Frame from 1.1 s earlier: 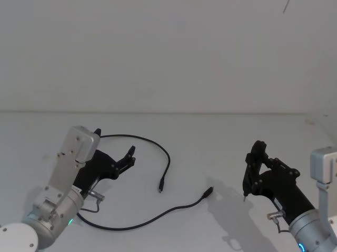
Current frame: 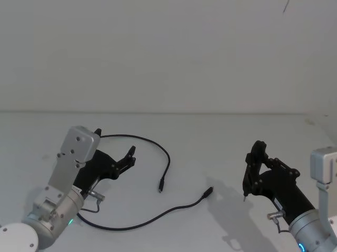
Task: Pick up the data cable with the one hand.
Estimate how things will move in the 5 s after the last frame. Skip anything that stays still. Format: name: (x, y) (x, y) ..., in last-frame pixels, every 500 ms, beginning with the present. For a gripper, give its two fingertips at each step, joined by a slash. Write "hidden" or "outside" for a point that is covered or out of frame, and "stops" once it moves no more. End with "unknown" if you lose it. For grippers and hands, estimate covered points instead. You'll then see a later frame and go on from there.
black data cable: (126, 182) (126, 182) (126, 182) (126, 182) (126, 182) (126, 182) (126, 181) (127, 180) (127, 180) (131, 179) (137, 176)
black test screwdriver: (252, 169) (252, 169) (252, 169) (252, 169) (252, 169) (252, 169) (252, 168) (252, 166) (253, 166) (253, 159) (254, 143)
robot's left gripper: (100, 132)/(133, 150) (107, 134)/(139, 152) (127, 144)/(155, 167) (149, 164)/(172, 188) (164, 186)/(184, 210) (171, 196)/(191, 219) (177, 201)/(191, 218) (181, 207)/(186, 213) (182, 209)/(183, 211) (186, 203)/(187, 205) (198, 187)/(199, 189)
robot's right gripper: (250, 157)/(260, 154) (250, 157)/(260, 154) (250, 157)/(260, 154) (250, 157)/(260, 154) (250, 157)/(260, 154) (250, 157)/(260, 154) (250, 157)/(260, 154) (250, 157)/(260, 154) (250, 157)/(260, 154) (251, 150)/(261, 147) (252, 130)/(262, 127)

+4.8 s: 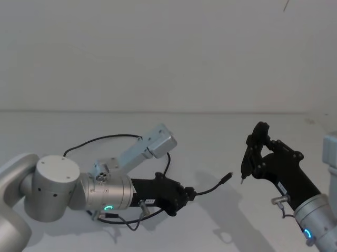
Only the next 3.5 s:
black data cable: (135, 177) (140, 175) (142, 173) stops
black test screwdriver: (253, 151) (255, 132) (263, 118) (265, 115) (264, 118) (263, 118) stops
robot's left gripper: (194, 193)/(195, 195) (201, 183)/(202, 185) (204, 179)/(205, 181) stops
robot's right gripper: (251, 138)/(261, 135) (253, 119)/(264, 116) (260, 106)/(270, 102) (261, 104)/(272, 99) (260, 106)/(270, 101) (259, 106)/(270, 101) (258, 107)/(268, 103) (258, 108)/(268, 104)

